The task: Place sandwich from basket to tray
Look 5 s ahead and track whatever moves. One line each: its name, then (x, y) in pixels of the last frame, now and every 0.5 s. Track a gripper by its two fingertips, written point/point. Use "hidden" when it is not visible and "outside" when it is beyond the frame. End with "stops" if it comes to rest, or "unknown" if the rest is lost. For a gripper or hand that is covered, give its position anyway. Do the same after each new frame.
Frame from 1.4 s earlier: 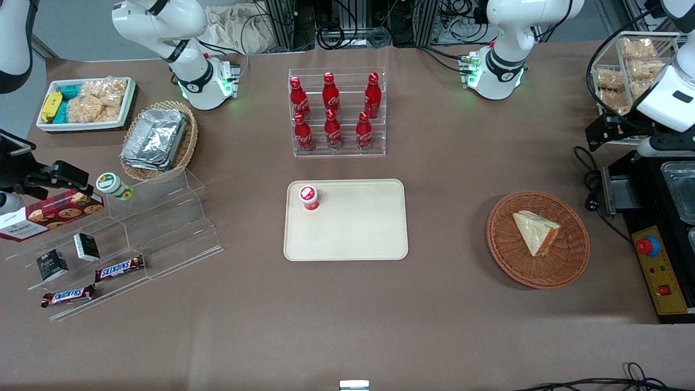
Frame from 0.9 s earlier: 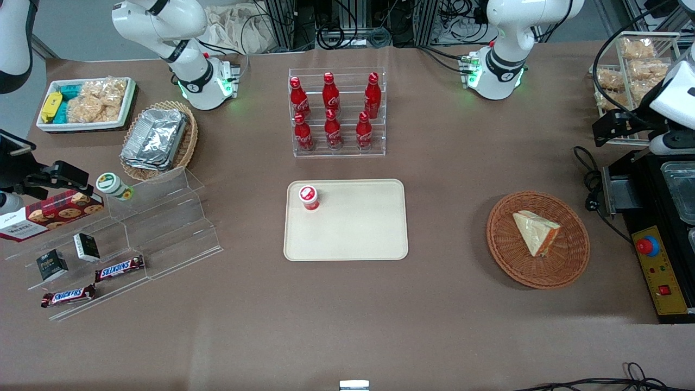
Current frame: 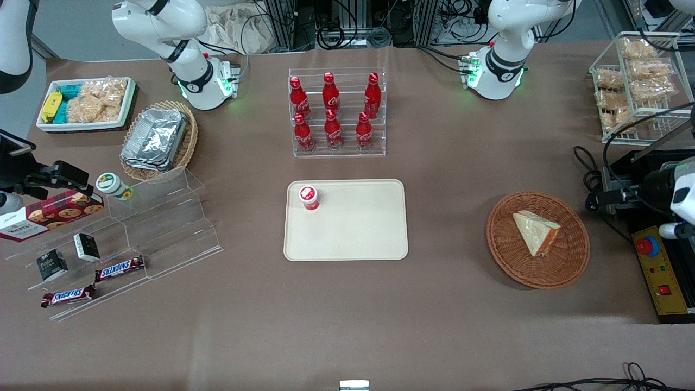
wrapped triangular sandwich: (535, 231) (535, 231) (535, 231) (535, 231) (541, 227) (556, 216) (559, 203) (485, 191) (413, 205) (402, 212) (391, 219)
gripper: (594, 207)/(624, 202) (569, 237)/(594, 231) (549, 245)/(572, 239) (537, 243)/(559, 236) (536, 240)/(548, 237) (550, 235)/(558, 233) (566, 205)/(578, 202) (479, 191)/(492, 187) (397, 217)/(409, 214) (379, 226)/(390, 223) (375, 230)/(395, 225)

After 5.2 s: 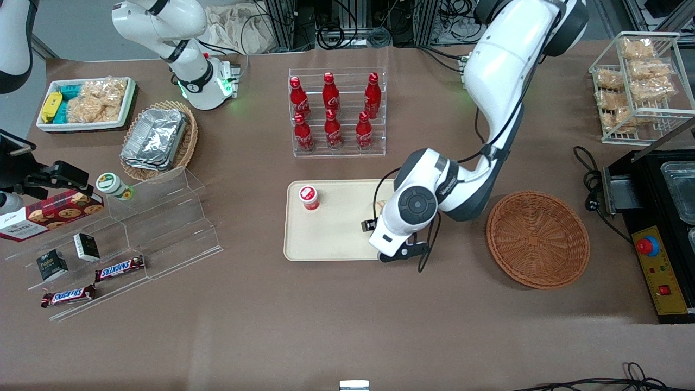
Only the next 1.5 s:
gripper: (373, 229)/(402, 223) (418, 225)/(454, 216) (508, 201)/(550, 195) (582, 187)/(630, 187)

